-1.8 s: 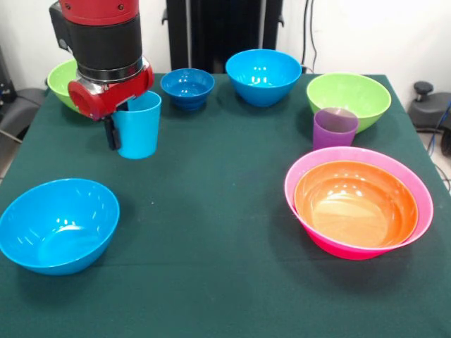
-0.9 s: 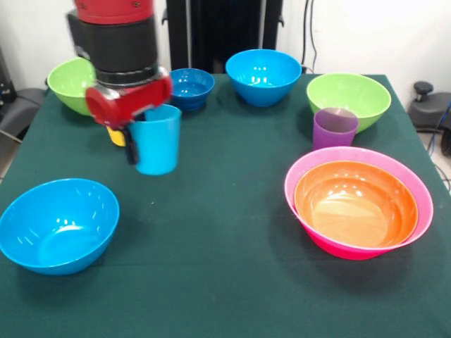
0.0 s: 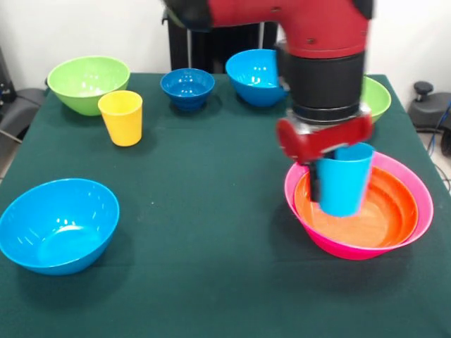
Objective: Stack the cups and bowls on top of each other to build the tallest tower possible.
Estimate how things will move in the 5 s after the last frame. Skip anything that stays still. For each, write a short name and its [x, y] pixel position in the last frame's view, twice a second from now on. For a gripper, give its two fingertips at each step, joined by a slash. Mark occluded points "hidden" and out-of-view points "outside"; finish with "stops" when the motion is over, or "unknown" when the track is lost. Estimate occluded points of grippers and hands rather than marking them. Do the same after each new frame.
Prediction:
light blue cup: [343, 179] [348, 178] [336, 179] [328, 186] [331, 192] [332, 191] [327, 179] [312, 152] [311, 147] [324, 167] [330, 183]
gripper: [317, 198]/[317, 198] [349, 198]/[349, 198] [316, 197]/[316, 197] [307, 202]/[307, 202] [314, 207]/[314, 207] [315, 208]/[315, 208] [309, 196]/[309, 196] [292, 167]/[292, 167] [290, 158]/[290, 158] [304, 183]/[304, 183] [314, 195]/[312, 196]

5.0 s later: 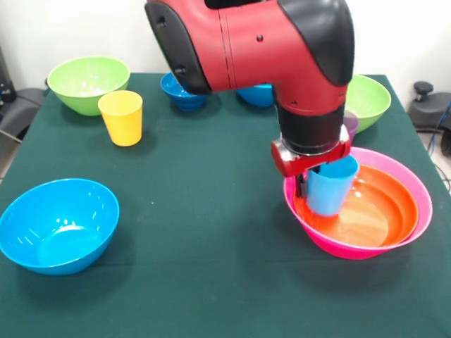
light blue cup: [330, 183] [341, 191] [341, 195] stops
gripper: [314, 195]/[312, 196] [346, 192]/[322, 202] [360, 183]/[334, 194] [350, 152]/[321, 163] [286, 151]/[255, 160] [183, 160]/[154, 168] [113, 166]/[83, 177] [96, 171]/[64, 183] [102, 175]/[69, 187] [101, 176]/[69, 188] [119, 187]/[90, 200]

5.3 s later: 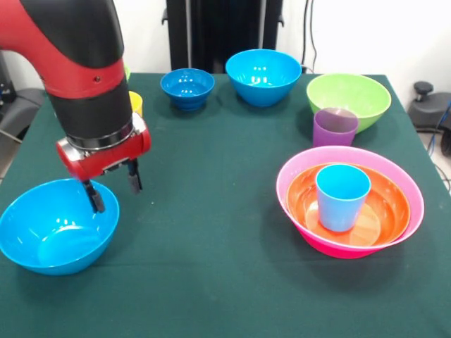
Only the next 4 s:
large blue bowl: [59, 226] [59, 226] [59, 226] [76, 219] [108, 212] [102, 213] [79, 223] [70, 233] [68, 234]
gripper: [135, 194]/[108, 208] [144, 195]/[118, 209] [144, 194]/[119, 208] [157, 202]/[134, 217] [177, 213]/[157, 227] [173, 212]/[152, 227] [155, 205]/[134, 219] [149, 192]/[127, 205] [186, 176]/[168, 188]

